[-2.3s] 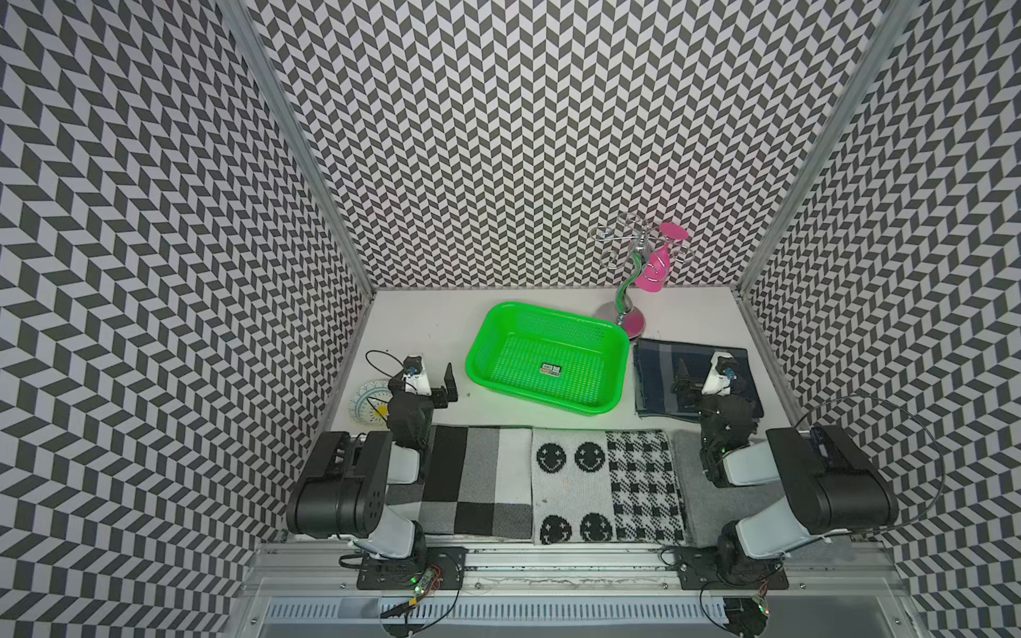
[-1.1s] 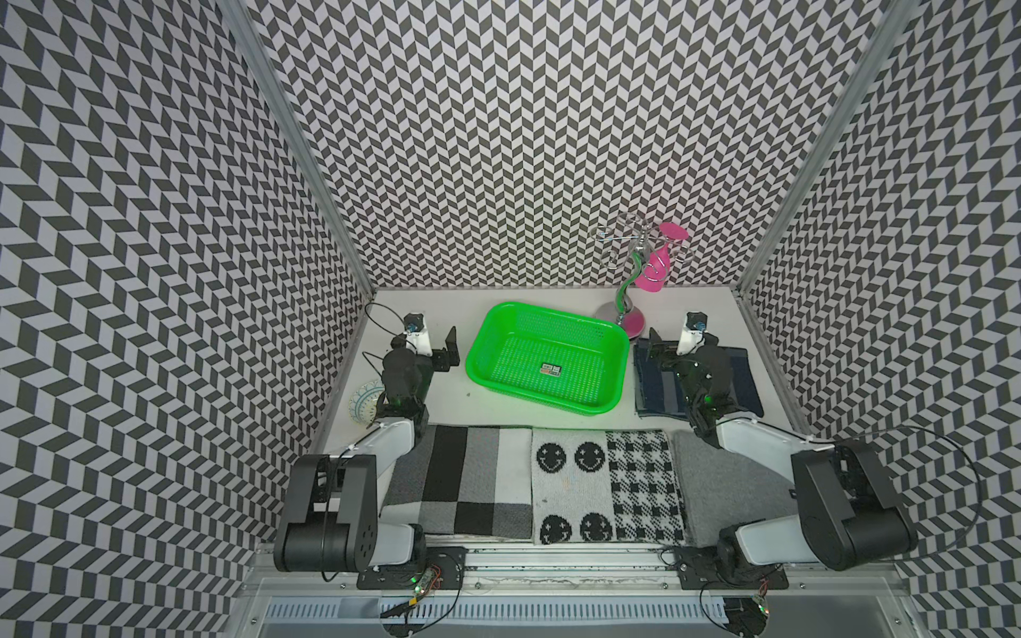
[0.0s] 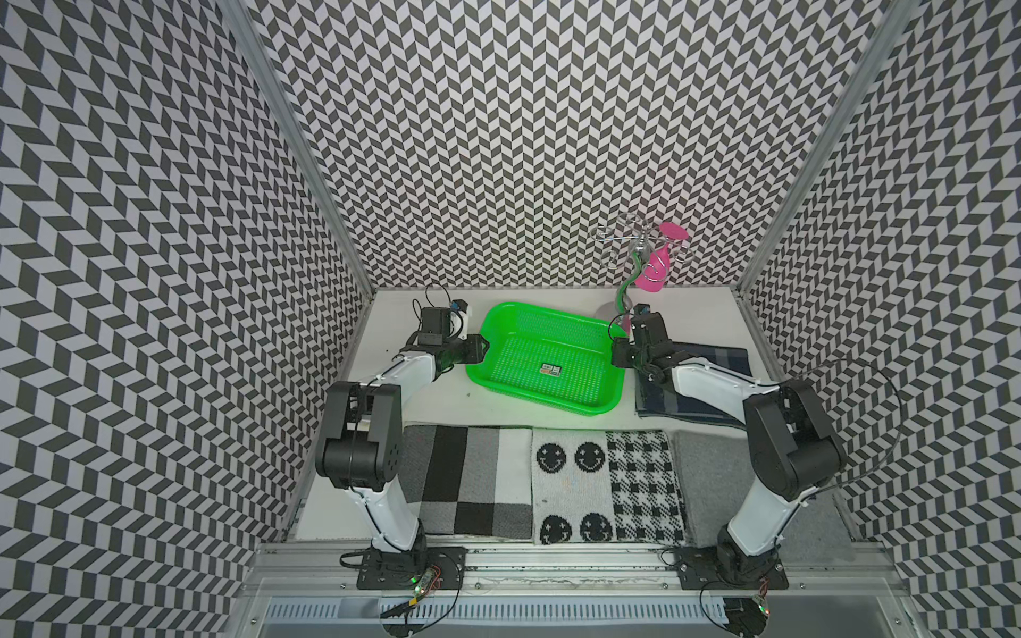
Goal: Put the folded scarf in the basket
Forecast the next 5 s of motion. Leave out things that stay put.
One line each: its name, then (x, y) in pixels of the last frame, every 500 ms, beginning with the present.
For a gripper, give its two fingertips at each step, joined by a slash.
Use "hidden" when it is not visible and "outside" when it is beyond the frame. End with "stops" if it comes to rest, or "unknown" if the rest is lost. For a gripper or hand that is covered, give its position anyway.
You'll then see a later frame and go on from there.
smiley and houndstooth scarf: (608, 485) (608, 485) (608, 485) (608, 485) (608, 485) (608, 485) (608, 485) (608, 485) (608, 485) (611, 486) (592, 472)
robot's left gripper: (476, 345)/(490, 345) (482, 362)/(491, 361) (482, 370)/(502, 368) (485, 379)/(507, 376) (513, 459)/(534, 456) (529, 487)/(554, 484) (534, 487)/(560, 484) (532, 481)/(561, 480) (540, 487)/(573, 489) (557, 491)/(567, 492) (534, 472)/(545, 471)
robot's right gripper: (613, 346)/(635, 347) (620, 331)/(637, 333) (617, 327)/(643, 327) (651, 337)/(683, 341) (649, 385)/(681, 388) (647, 403)/(676, 408) (646, 415)/(675, 421) (647, 422)/(676, 429) (646, 430)/(675, 438) (647, 440)/(675, 449) (640, 465)/(669, 475)

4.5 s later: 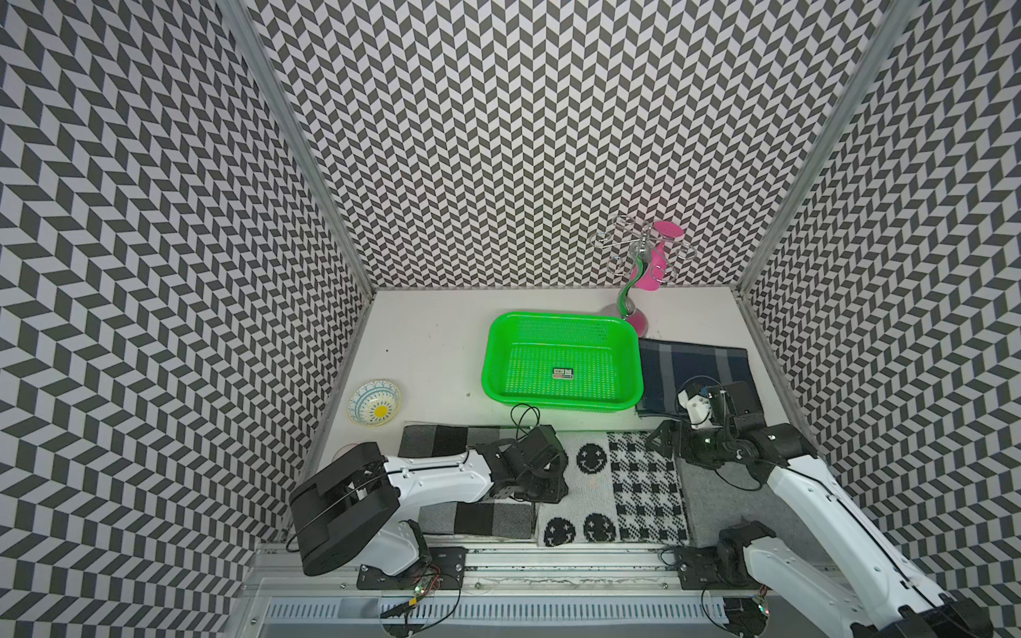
smiley and houndstooth scarf: (611, 486) (590, 471) (593, 472) (594, 472) (596, 472) (597, 472) (600, 466) (607, 436) (611, 436) (588, 385) (574, 360)
robot's left gripper: (556, 490)/(566, 491) (534, 472)/(546, 471) (533, 476)/(555, 476) (533, 475)/(556, 475) (541, 474)/(565, 471) (554, 474)/(561, 474) (568, 459)/(571, 459) (584, 426)/(587, 425) (578, 445)/(581, 445) (556, 356)/(559, 355) (538, 352)/(541, 351)
robot's right gripper: (646, 442)/(675, 451) (639, 466)/(668, 476) (633, 466)/(661, 476) (630, 451)/(661, 460) (625, 458)/(653, 466) (622, 463)/(635, 466) (628, 458)/(631, 459) (631, 425)/(635, 425) (632, 441)/(635, 441) (612, 372)/(615, 372) (603, 347)/(606, 347)

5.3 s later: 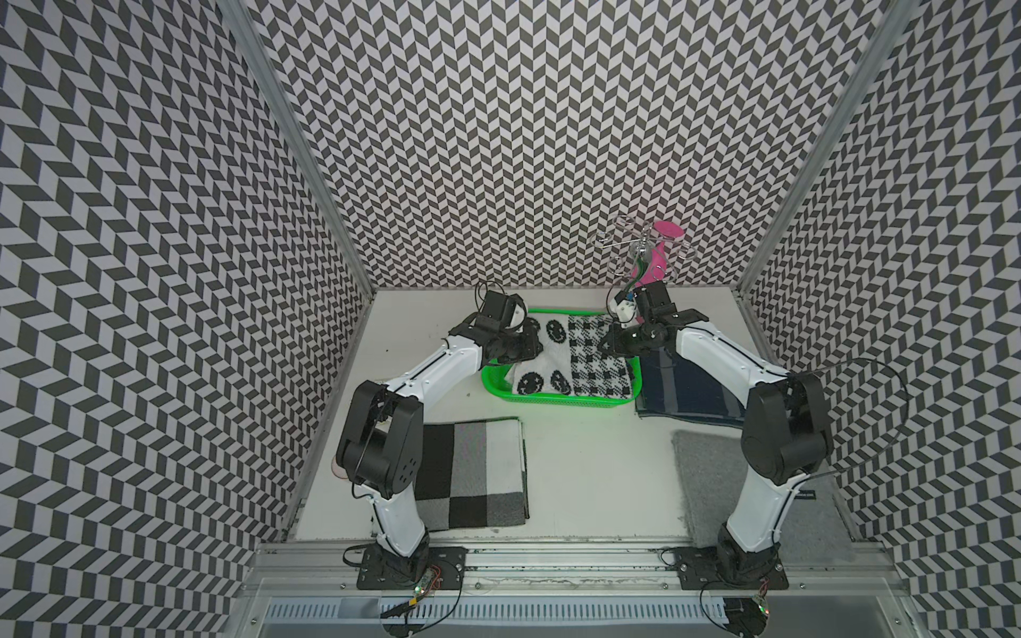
robot's left gripper: (538, 348)/(541, 348) (533, 359)/(536, 358) (529, 356)/(536, 355) (518, 348)/(535, 346) (513, 329)/(532, 328) (511, 340)/(528, 338) (502, 340)/(520, 337) (492, 359)/(510, 355) (489, 374)/(507, 370) (482, 402)/(498, 397) (479, 411)/(496, 407)
robot's right gripper: (598, 347)/(602, 348) (596, 357)/(599, 357) (597, 355)/(608, 354) (601, 349)/(617, 348) (606, 333)/(623, 332) (605, 341)/(616, 341) (608, 329)/(623, 328) (605, 351)/(621, 348) (602, 391)/(617, 387) (565, 462)/(583, 457) (525, 473)/(545, 468)

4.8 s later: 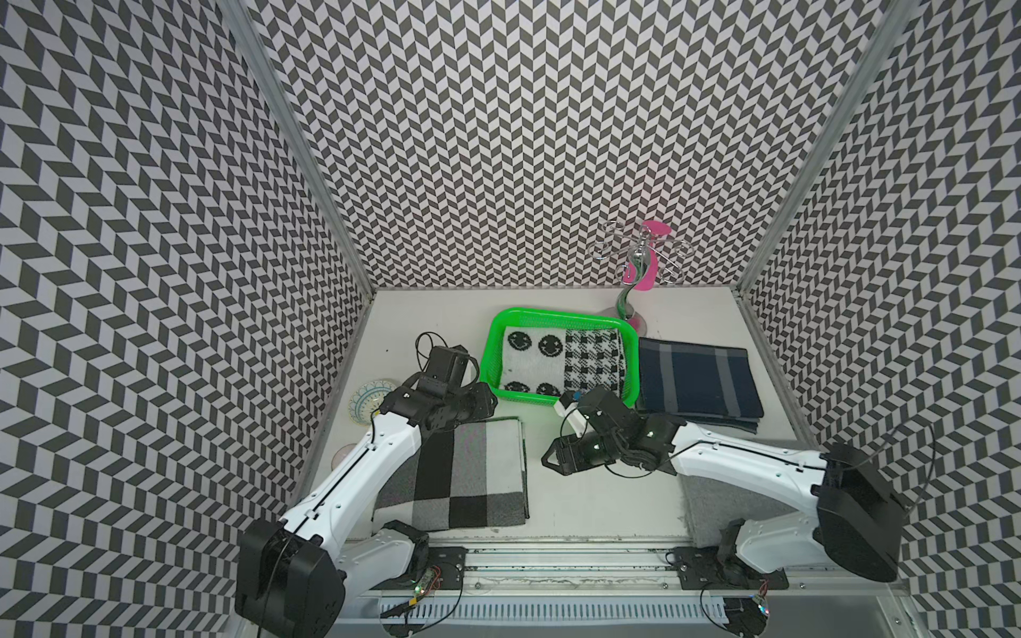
black, grey and white checked scarf: (453, 474) (453, 474) (453, 474) (507, 474) (543, 470) (549, 469) stops
robot's left gripper: (480, 406)/(497, 402) (477, 411)/(494, 407) (476, 412)/(492, 408) (479, 416)/(494, 413) (484, 432)/(500, 427) (480, 452)/(497, 443) (480, 459)/(499, 450) (483, 458)/(502, 449) (500, 460)/(501, 459) stops
robot's right gripper: (542, 463)/(561, 459) (519, 476)/(539, 471) (502, 474)/(518, 470) (564, 472)/(566, 471) (608, 467)/(614, 468) (610, 459)/(627, 461) (597, 456)/(614, 458) (597, 458)/(612, 460) (581, 461)/(595, 462) (584, 468)/(598, 468) (593, 465)/(610, 467)

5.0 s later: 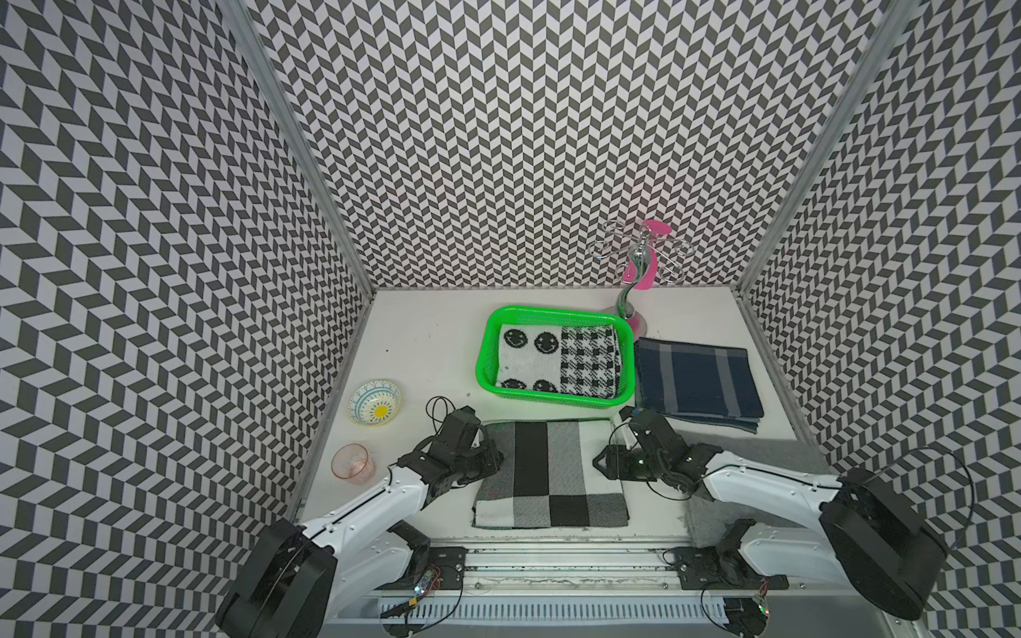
black, grey and white checked scarf: (550, 474) (552, 470) (555, 458) (560, 414) (563, 361) stops
robot's left gripper: (500, 460)/(502, 459) (501, 458)/(503, 457) (514, 426)/(516, 426) (523, 395)/(525, 394) (523, 338)/(526, 337) (525, 322)/(528, 321) (520, 335)/(522, 334) (515, 338)/(519, 337) (501, 339)/(517, 335) (509, 327)/(526, 324) (528, 343)/(545, 341)
robot's right gripper: (593, 465)/(610, 467) (602, 468)/(604, 468) (597, 446)/(600, 445) (599, 415)/(602, 414) (609, 350)/(611, 350) (605, 351)/(608, 351) (609, 350)/(612, 350) (608, 350)/(619, 350) (619, 339)/(634, 339) (612, 341)/(623, 341) (627, 344)/(639, 345)

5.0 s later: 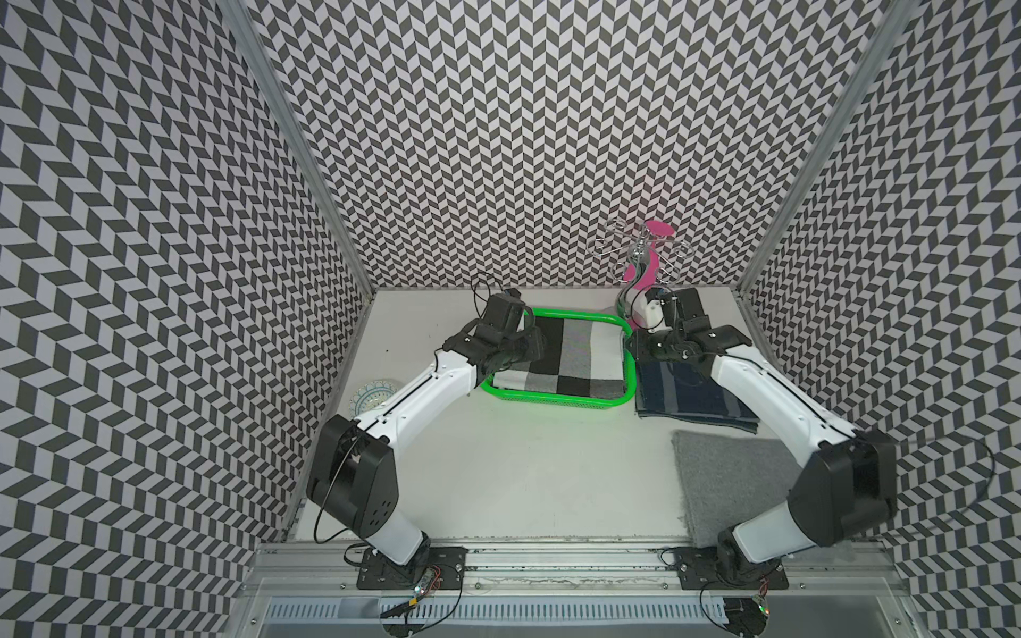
plain grey scarf: (756, 493) (756, 493) (756, 493) (756, 493) (722, 485) (688, 479) (681, 478) (681, 478) (681, 478) (657, 477) (584, 461)
robot's left gripper: (528, 343)/(545, 341) (534, 363)/(551, 361) (531, 385)/(549, 384) (528, 390)/(545, 389) (518, 406)/(535, 405) (514, 429)/(530, 427) (551, 454)/(568, 453) (593, 480)/(617, 479) (614, 495)/(637, 494) (610, 490)/(611, 490) (529, 478)/(535, 477)
robot's right gripper: (627, 344)/(638, 345) (659, 429)/(682, 435) (676, 447)/(704, 456) (676, 463)/(696, 469) (657, 458)/(664, 460) (602, 447)/(619, 454) (628, 452)/(650, 460) (655, 411)/(679, 421) (657, 406)/(681, 414) (657, 414)/(680, 420) (642, 445)/(664, 449)

